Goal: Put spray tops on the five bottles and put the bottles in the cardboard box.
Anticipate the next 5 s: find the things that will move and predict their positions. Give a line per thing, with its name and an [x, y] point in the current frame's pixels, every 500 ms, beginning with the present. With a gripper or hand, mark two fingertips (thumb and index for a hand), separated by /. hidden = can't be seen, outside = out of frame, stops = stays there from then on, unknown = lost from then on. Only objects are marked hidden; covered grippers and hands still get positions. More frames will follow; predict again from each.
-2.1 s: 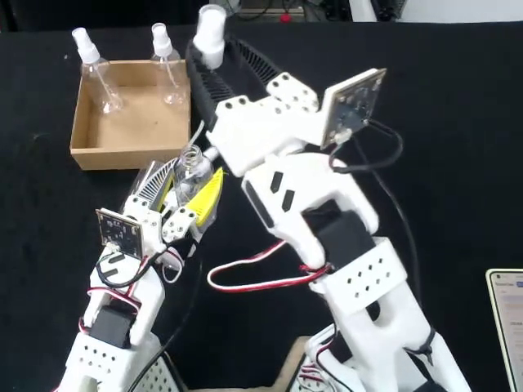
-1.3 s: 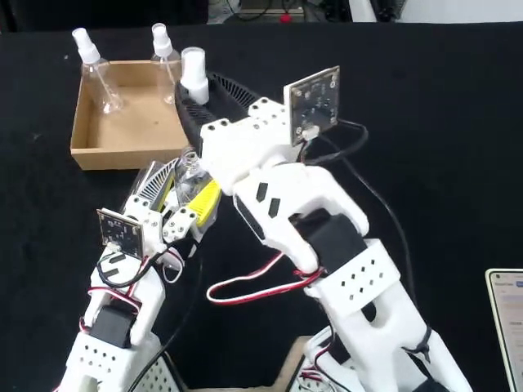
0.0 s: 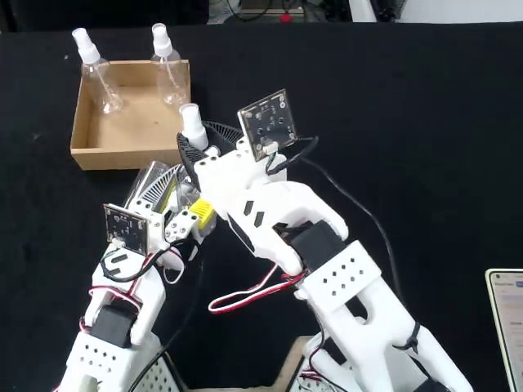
white spray top: [194, 130] [193, 134] [193, 138] [192, 142] hidden [192, 142] [192, 144] [92, 122] [86, 112] [101, 82] [113, 58]
clear plastic bottle: [193, 183] [193, 183] [194, 184] [195, 185] [195, 185] [195, 185] [195, 185] [123, 150] [117, 143] [126, 120] [128, 101]
left gripper: [186, 163]/[221, 171] [186, 163]/[222, 172] [186, 163]/[223, 172] [186, 163]/[223, 172] [186, 163]/[223, 172] [186, 163]/[223, 172] [186, 163]/[223, 172] [87, 133]/[144, 124] [80, 122]/[136, 114] [97, 101]/[144, 94] [108, 83]/[147, 78]
right gripper: [180, 133]/[203, 122] [183, 128]/[201, 118] [186, 122]/[199, 113] [189, 117]/[198, 108] [172, 122]/[182, 115] [193, 153]/[201, 146] [277, 131]/[287, 128] [284, 161]/[292, 159] [284, 165]/[291, 164] stops

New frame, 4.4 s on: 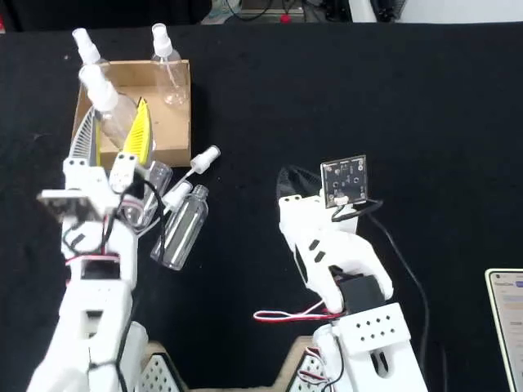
white spray top: [98, 88] [113, 60] [115, 54] [116, 54] [116, 51] [117, 57] [117, 64] [117, 73] [116, 82] [111, 67] [114, 55]
clear plastic bottle: [125, 124] [128, 103] [129, 93] [129, 91] [129, 87] [129, 93] [129, 100] [129, 109] [128, 118] [126, 106] [127, 94]
left gripper: [95, 105]/[143, 98] [108, 85]/[147, 80] [110, 74]/[148, 69] [111, 73]/[146, 67] [111, 69]/[146, 63] [112, 77]/[147, 72] [112, 86]/[148, 81] [112, 96]/[147, 91] [111, 105]/[147, 100] [107, 91]/[143, 85] [107, 78]/[144, 73]
hand on the left: outside outside [67, 386]/[51, 368] [82, 357]/[67, 342] [85, 347]/[72, 336] [78, 365]/[69, 357] [71, 384]/[66, 379] outside outside [46, 390]/[42, 378] [59, 380]/[44, 362]

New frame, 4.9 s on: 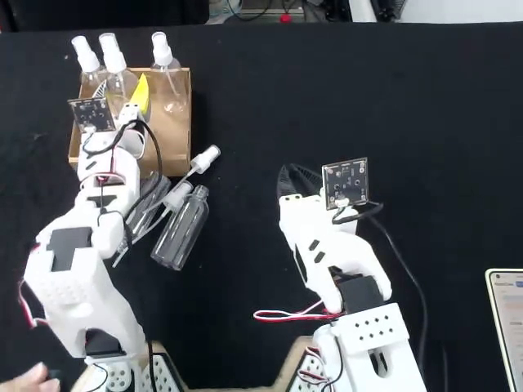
white spray top: [113, 54] [118, 57] [115, 57] [115, 55] [114, 55] [114, 59] [114, 60] [116, 64] stops
hand on the left: [59, 382]/[44, 365] [60, 371]/[43, 351] [71, 366]/[53, 347] [79, 362]/[63, 344] [85, 364]/[70, 348] [89, 369]/[76, 353] [84, 369]/[72, 354] [83, 369]/[72, 355] [81, 370]/[71, 355] [78, 370]/[67, 355] [76, 371]/[64, 356]

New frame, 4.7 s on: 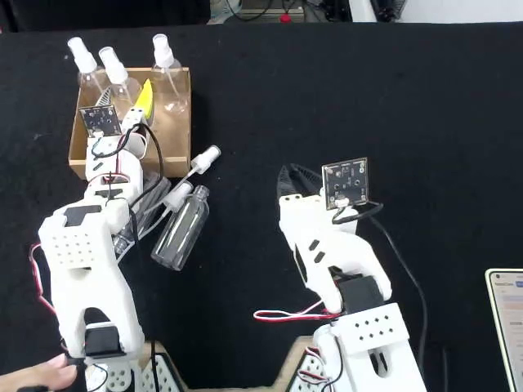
left gripper: [111, 85]/[149, 78] [112, 85]/[149, 79] [112, 85]/[150, 80] [113, 85]/[152, 80] [113, 85]/[155, 81] [111, 90]/[154, 86] [108, 91]/[152, 86] [105, 91]/[149, 85] [103, 92]/[147, 87] [102, 94]/[146, 89] [96, 100]/[142, 94]
hand on the left: [76, 371]/[65, 355] [75, 371]/[64, 356] [75, 372]/[63, 358] [73, 373]/[62, 359] [70, 374]/[59, 360] [64, 388]/[53, 376] [55, 390]/[47, 382] [47, 390]/[41, 385] outside outside outside

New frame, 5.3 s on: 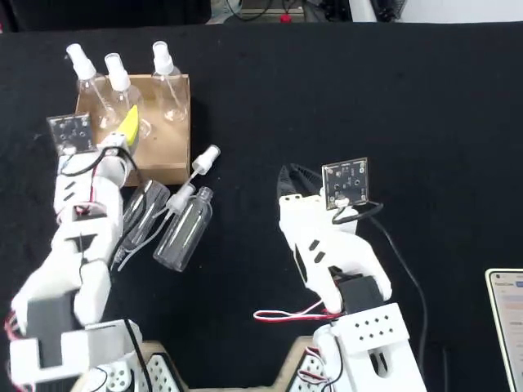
left gripper: [88, 114]/[136, 105] [86, 159]/[134, 146] [78, 200]/[125, 183] [72, 223]/[114, 205] [76, 229]/[116, 212] [78, 230]/[117, 215] [78, 231]/[118, 216] [81, 230]/[120, 217] [86, 227]/[125, 218] [91, 224]/[130, 219] [97, 226]/[136, 227]
right gripper: [284, 165]/[291, 163] [284, 167]/[291, 165] [284, 169]/[291, 167] [284, 170]/[291, 168] [284, 171]/[291, 170] [284, 171]/[291, 170] [284, 171]/[291, 169] [283, 171]/[290, 169] [280, 172]/[287, 170] [277, 173]/[284, 171] [275, 174]/[283, 171]

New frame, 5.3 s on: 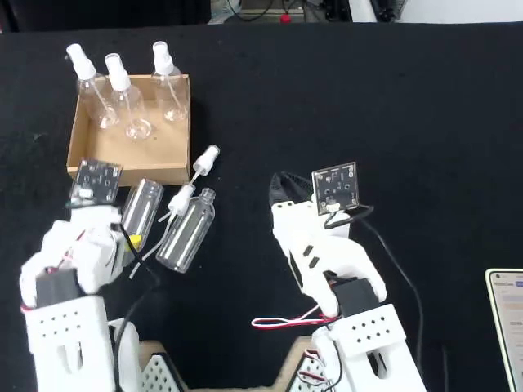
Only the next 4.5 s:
clear plastic bottle: [138, 220] [138, 220] [136, 220] [127, 222] [167, 243] [206, 264] [234, 286] [218, 316] stops
left gripper: [102, 232]/[141, 237] [111, 234]/[152, 243] [114, 222]/[153, 231] [110, 226]/[143, 234] [151, 241]/[174, 259] [193, 255]/[204, 283] [227, 266]/[231, 302] [229, 265]/[241, 299] [202, 281]/[221, 311] [193, 300]/[199, 342]
right gripper: [275, 174]/[283, 171] [275, 174]/[283, 171] [275, 174]/[283, 171] [275, 174]/[283, 171] [320, 181]/[328, 178] [364, 187]/[373, 185] [401, 195]/[410, 192] [405, 207]/[413, 203] stops

